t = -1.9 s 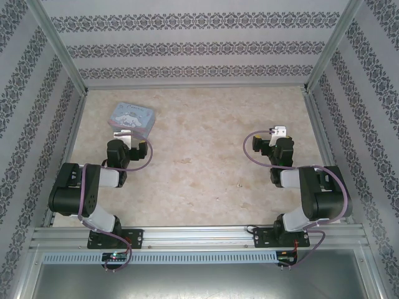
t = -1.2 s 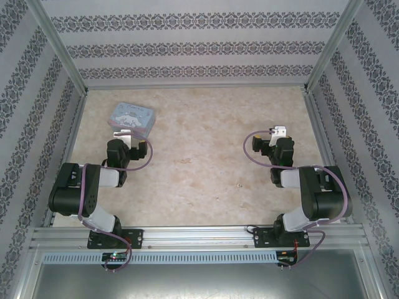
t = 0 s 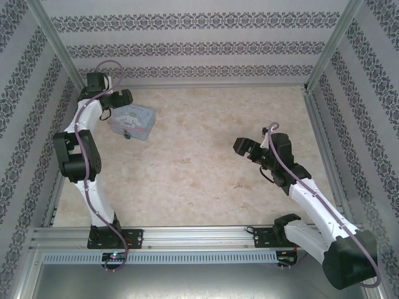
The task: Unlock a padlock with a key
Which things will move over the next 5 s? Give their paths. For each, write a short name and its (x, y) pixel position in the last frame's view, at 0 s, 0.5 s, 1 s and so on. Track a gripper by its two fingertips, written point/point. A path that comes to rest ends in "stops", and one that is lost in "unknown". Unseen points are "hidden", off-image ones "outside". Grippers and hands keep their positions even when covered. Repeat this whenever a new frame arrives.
light blue cartoon tin box: (132, 120) (135, 121) (148, 128) (186, 130) (186, 130) (190, 134) (198, 143) stops
small blue padlock: (127, 135) (131, 137) (148, 144) (188, 146) (188, 146) (191, 150) (199, 160) stops
robot's left gripper: (110, 101)/(129, 96) (115, 109)/(133, 103) (131, 127)/(146, 120) (157, 134)/(175, 129) (159, 130)/(175, 123) (171, 131)/(188, 125) (181, 141)/(199, 136) (178, 143)/(196, 138) (169, 137)/(187, 131) (176, 155)/(191, 146) (180, 154)/(195, 146)
robot's right gripper: (236, 142)/(251, 148) (237, 150)/(252, 158) (222, 150)/(238, 156) (212, 134)/(229, 140) (203, 119)/(215, 127) (197, 126)/(208, 133) (206, 139)/(219, 147) (211, 136)/(225, 144) (233, 137)/(244, 146) (240, 173)/(251, 179) (237, 183)/(247, 187)

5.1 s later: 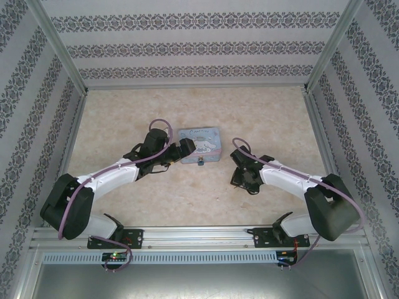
small keys on a ring: (238, 185) (238, 185) (238, 185) (210, 194) (209, 194) (209, 194) hidden hidden hidden hidden (215, 184)
robot's left gripper: (180, 155)/(195, 146) (180, 157)/(195, 148) (181, 158)/(196, 149) (185, 155)/(200, 147) (184, 156)/(200, 147) (167, 147)/(182, 136) (166, 150)/(181, 139) (166, 151)/(180, 141) (166, 151)/(180, 141) (166, 151)/(181, 141) (176, 152)/(190, 142)
robot's right gripper: (236, 182)/(246, 186) (237, 183)/(245, 185) (239, 184)/(239, 184) (234, 177)/(234, 177) (216, 182)/(224, 183) (196, 190)/(205, 188) (203, 194)/(212, 192) (203, 195)/(211, 193) (204, 194)/(205, 194) (207, 188)/(208, 188) (216, 175)/(216, 175)

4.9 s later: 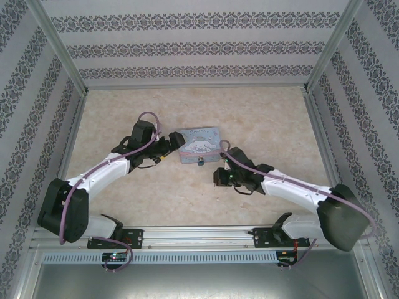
small keys on a ring: (215, 185) (215, 179) (215, 174) (216, 164) (217, 157) (217, 154) (216, 153) (218, 150) (212, 147) (210, 141) (209, 140)
robot's left gripper: (171, 151)/(185, 141) (196, 158)/(209, 150) (208, 159)/(217, 153) (214, 151)/(218, 145) (217, 147)/(219, 142) (217, 145)/(218, 141) (218, 145)/(219, 143) (219, 144)/(219, 144) (213, 141)/(213, 141) (210, 134)/(210, 134) (208, 133)/(208, 133)
robot's right gripper: (214, 177)/(214, 177) (217, 170)/(217, 170) (216, 170)/(216, 170) (217, 159)/(217, 159) (218, 153)/(218, 153) (218, 151)/(218, 151) (217, 151)/(217, 151) (222, 146)/(226, 150) (228, 143)/(232, 149) (219, 140)/(223, 145) (215, 135)/(217, 139)

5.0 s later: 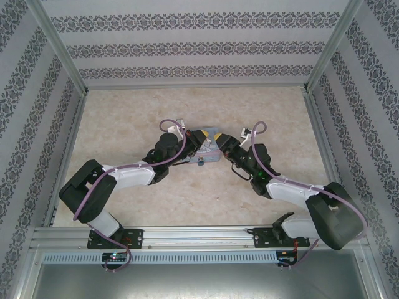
small keys on a ring: (209, 140) (208, 140) (208, 139) (207, 139) (207, 139) (207, 139) (206, 139) (209, 144) (211, 149) (213, 152) (213, 143)
robot's left gripper: (208, 133)/(208, 133) (208, 132)/(208, 132) (208, 132)/(208, 132) (207, 132)/(207, 132) (207, 132)/(207, 132) (207, 132)/(207, 132) (207, 132)/(207, 132) (206, 135)/(207, 133) (200, 135)/(205, 127) (195, 153)/(204, 147) (193, 169)/(204, 168)
robot's right gripper: (215, 135)/(217, 139) (208, 135)/(210, 138) (209, 138)/(210, 141) (207, 138)/(208, 140) (209, 136)/(210, 139) (209, 135)/(210, 138) (207, 137)/(208, 138) (208, 138)/(208, 138) (211, 146)/(211, 147) (216, 152)/(216, 152) (220, 143)/(220, 143)

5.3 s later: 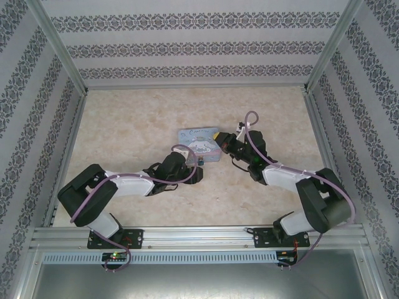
small keys on a ring: (213, 138) (209, 138) (205, 138) (203, 137) (203, 137) (203, 137) (203, 137) (203, 137) (202, 137) (203, 138) (208, 147)
robot's left gripper: (191, 170)/(203, 172) (193, 165)/(204, 168) (200, 159)/(211, 162) (202, 157)/(213, 159) (201, 156)/(211, 158) (202, 157)/(212, 159) (202, 156)/(208, 156) (201, 156)/(206, 156) (202, 157)/(205, 156) (203, 156)/(205, 156) (199, 157)/(200, 157)
robot's right gripper: (214, 135)/(214, 136) (207, 136)/(207, 136) (205, 136)/(205, 136) (204, 135)/(204, 135) (204, 134)/(204, 135) (204, 134)/(204, 134) (204, 134)/(204, 134) (203, 134)/(204, 134) (203, 134)/(203, 134) (203, 134)/(203, 134) (207, 139)/(207, 140)

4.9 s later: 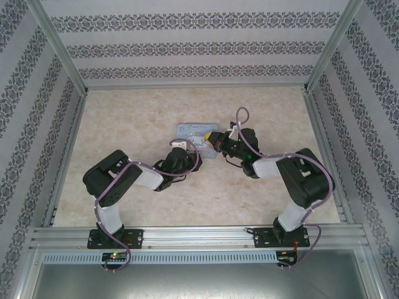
small keys on a ring: (204, 140) (216, 166) (215, 171) (214, 174) (211, 171) (209, 167) (207, 164) stops
robot's right gripper: (205, 136)/(205, 136) (217, 162)/(217, 162) (217, 170)/(217, 170) (214, 169)/(214, 169) (210, 165)/(210, 165) (209, 162)/(209, 162) (208, 160)/(208, 160) stops

